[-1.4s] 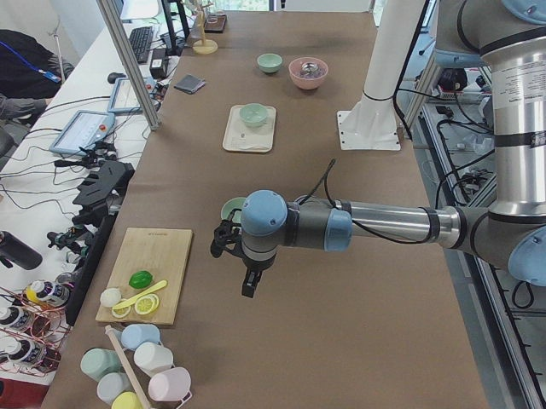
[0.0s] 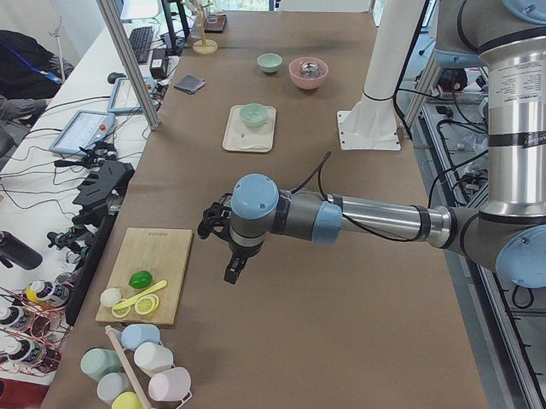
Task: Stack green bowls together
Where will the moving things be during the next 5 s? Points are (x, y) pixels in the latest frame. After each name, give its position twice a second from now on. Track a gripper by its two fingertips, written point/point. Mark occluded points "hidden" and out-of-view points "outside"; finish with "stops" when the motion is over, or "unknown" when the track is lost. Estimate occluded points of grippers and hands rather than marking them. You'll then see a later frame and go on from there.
green bowl: hidden hidden hidden hidden hidden (240, 214) (240, 214) (240, 214) (240, 214) (240, 213) (240, 199)
robot's left gripper: (234, 277)/(248, 249) (231, 274)/(242, 245) (228, 262)/(240, 233) (235, 250)/(244, 223) (239, 240)/(242, 216) (235, 238)/(238, 216) (234, 241)/(239, 220) (234, 239)/(238, 222) (234, 236)/(238, 222) (235, 230)/(237, 226) (236, 218)/(237, 217)
robot's right gripper: (276, 7)/outside (269, 12)/(265, 6) (269, 17)/(264, 10) (268, 24)/(265, 17) (267, 31)/(266, 23) stops

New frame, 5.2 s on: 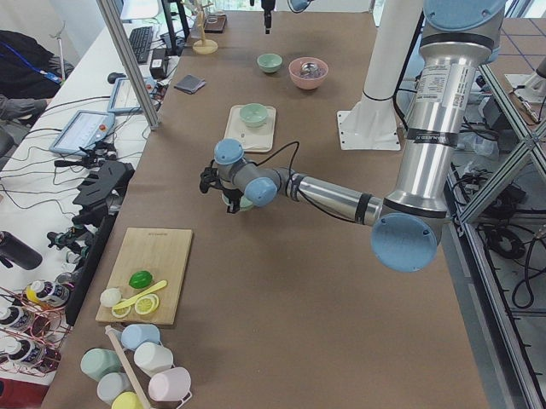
green bowl: (240, 194) (240, 160) (240, 125) (243, 109) (247, 104) (249, 107) (252, 109) stops
robot's left gripper: (237, 208)/(237, 208) (236, 169)/(236, 168) (242, 134)/(242, 134) (249, 118)/(249, 117) (252, 111)/(252, 111) (254, 114)/(253, 113) (257, 117)/(257, 116) (257, 119)/(257, 118) stops

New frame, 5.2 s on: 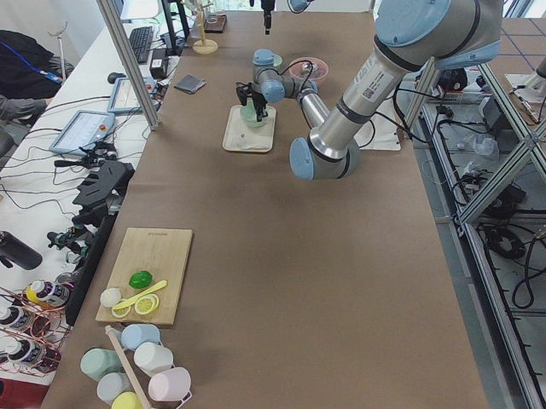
robot's left gripper: (259, 122)/(259, 121) (259, 121)/(259, 120) (260, 119)/(256, 110) (262, 129)/(259, 112) (252, 160)/(254, 142) (241, 201)/(249, 180) (241, 215)/(249, 194) stops
robot's right gripper: (266, 34)/(265, 26) (266, 34)/(265, 26) (266, 34)/(265, 26) (266, 34)/(265, 26) (267, 36)/(266, 28) (269, 45)/(269, 37) (269, 55)/(269, 47) (267, 60)/(267, 54) stops

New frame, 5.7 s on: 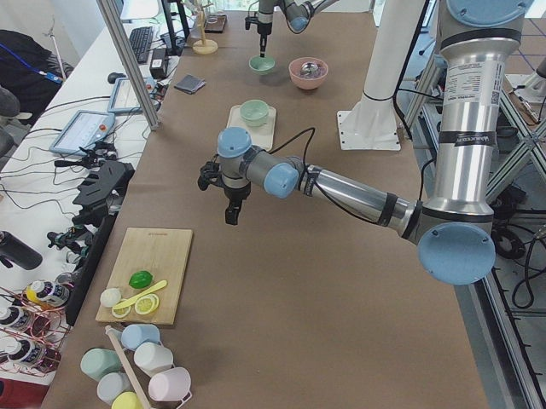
green bowl: (262, 66) (254, 67) (247, 70) (248, 81) (249, 92) (251, 100) (253, 105) stops
robot's left gripper: (234, 223)/(243, 201) (224, 254)/(236, 229) (223, 287)/(236, 259) stops
robot's right gripper: (261, 57)/(261, 56) (254, 57)/(254, 57) (248, 62)/(248, 61) (249, 71)/(249, 70) (253, 83)/(253, 83) (256, 93)/(256, 92) (256, 97)/(257, 96) stops

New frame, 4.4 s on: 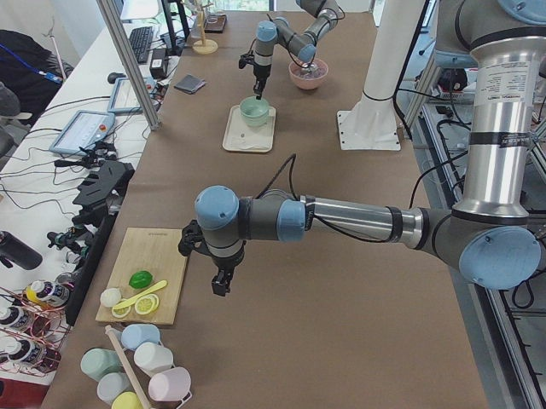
robot's left gripper: (226, 289)/(239, 260) (226, 290)/(239, 260) (227, 290)/(239, 260) (226, 289)/(239, 260) (227, 289)/(239, 259) (234, 295)/(245, 265) stops
robot's right gripper: (257, 100)/(257, 99) (257, 100)/(258, 99) (258, 100)/(258, 100) (255, 102)/(258, 97) (255, 103)/(259, 92) (248, 89)/(253, 79) (243, 55)/(245, 45) (256, 28)/(255, 19) (271, 11)/(270, 2) (279, 9)/(277, 1) (279, 8)/outside

